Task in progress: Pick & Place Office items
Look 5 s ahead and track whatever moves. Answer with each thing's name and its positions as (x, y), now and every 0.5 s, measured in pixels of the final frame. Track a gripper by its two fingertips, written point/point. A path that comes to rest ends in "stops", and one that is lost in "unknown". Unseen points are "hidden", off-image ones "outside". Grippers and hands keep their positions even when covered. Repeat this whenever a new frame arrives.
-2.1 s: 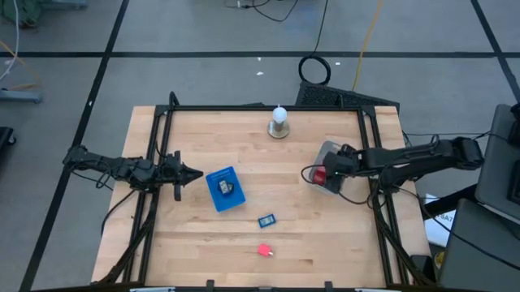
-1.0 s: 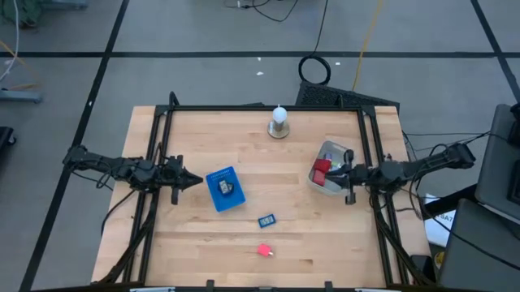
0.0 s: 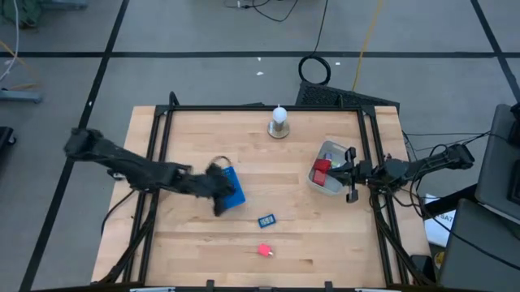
small blue staple box: (266, 221) (266, 221) hidden hidden hidden (260, 204) (212, 176) (199, 165) (200, 167) (210, 176) (226, 191)
robot's left gripper: (236, 190)/(236, 190) (268, 210)/(269, 220) (265, 206)/(269, 224) (265, 206)/(266, 221) (267, 222)/(266, 224) (262, 200)/(261, 203) (215, 177)/(215, 180) (202, 167)/(202, 169) (200, 166)/(200, 169) (206, 170)/(207, 172) (225, 185)/(225, 188)

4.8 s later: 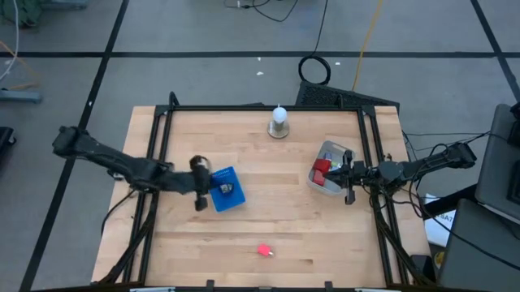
small blue staple box: (216, 182) hidden hidden hidden (230, 186) stops
robot's left gripper: (220, 181)/(220, 183) (228, 186)/(228, 188) (226, 184)/(228, 190) (225, 170)/(228, 180) (200, 172)/(200, 172) (199, 161)/(199, 161) (199, 170)/(199, 170) stops
robot's right gripper: (322, 177)/(322, 177) (322, 177)/(322, 177) (322, 178)/(322, 177) (322, 180)/(322, 179) (322, 180)/(322, 180) (320, 181)/(320, 181) (319, 183)/(319, 182) (319, 183)/(319, 183) (319, 183)/(319, 183) (314, 184)/(313, 181) (283, 224)/(279, 209)

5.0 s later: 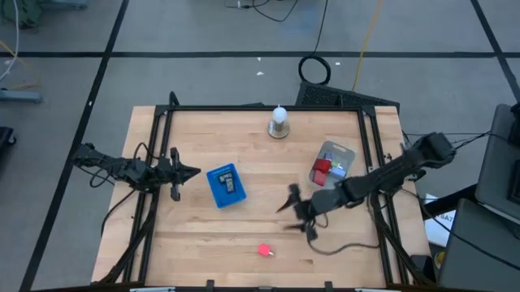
pink binder clip: (265, 250) (265, 250) (265, 250) (264, 249) (265, 251) (264, 247) (264, 247) (265, 246) (262, 242) (268, 224) (274, 206)
robot's right gripper: (283, 224)/(279, 209) (275, 258)/(264, 245) (267, 258)/(255, 246) (266, 258)/(254, 246) (268, 257)/(256, 246) (269, 257)/(257, 247) (266, 256)/(256, 248) (264, 255)/(257, 248) (260, 251)/(253, 243) (259, 244)/(252, 235) (266, 218)/(262, 207)

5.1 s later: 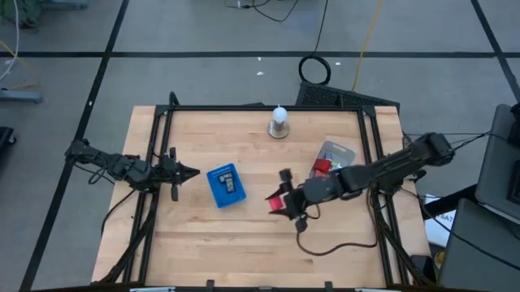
pink binder clip: (275, 203) (303, 178) (332, 155) (344, 154) (341, 156) (335, 162) (332, 165) (332, 162) (328, 155) (327, 157) (327, 163)
robot's right gripper: (269, 212)/(266, 201) (298, 183)/(298, 172) (329, 154)/(332, 144) (343, 146)/(347, 137) (334, 167)/(336, 158) (332, 165)/(334, 156) (326, 173)/(327, 164) (327, 167)/(328, 158) (330, 153)/(332, 143) (317, 157)/(319, 148) (328, 166)/(331, 158)

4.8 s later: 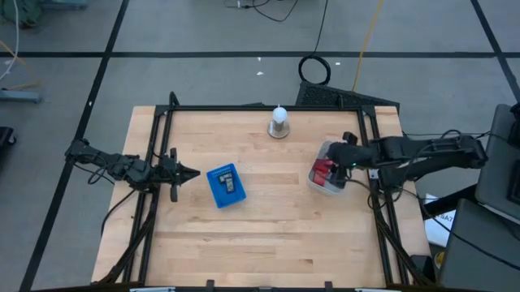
pink binder clip: (327, 163) hidden hidden hidden hidden hidden (333, 182) stops
robot's left gripper: (200, 172)/(200, 173) (200, 172)/(200, 173) (200, 172)/(200, 173) (200, 172)/(200, 173) (200, 172)/(200, 173) (200, 172)/(200, 173) (200, 169)/(200, 170) (195, 165)/(195, 166) (187, 158)/(187, 159) (186, 162)/(186, 162) (196, 165)/(196, 165)
robot's right gripper: (324, 163)/(326, 154) (332, 166)/(336, 159) (330, 169)/(335, 162) (329, 171)/(333, 164) (328, 173)/(333, 163) (314, 168)/(318, 158) (300, 166)/(301, 159) (321, 157)/(321, 157) (343, 156)/(343, 156) (345, 161)/(345, 161) (332, 167)/(332, 167)

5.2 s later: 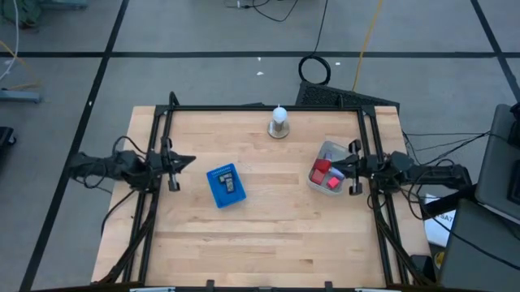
robot's left gripper: (196, 158)/(196, 158) (196, 159)/(196, 159) (201, 165)/(201, 165) (203, 168)/(203, 168) (203, 163)/(203, 163) stops

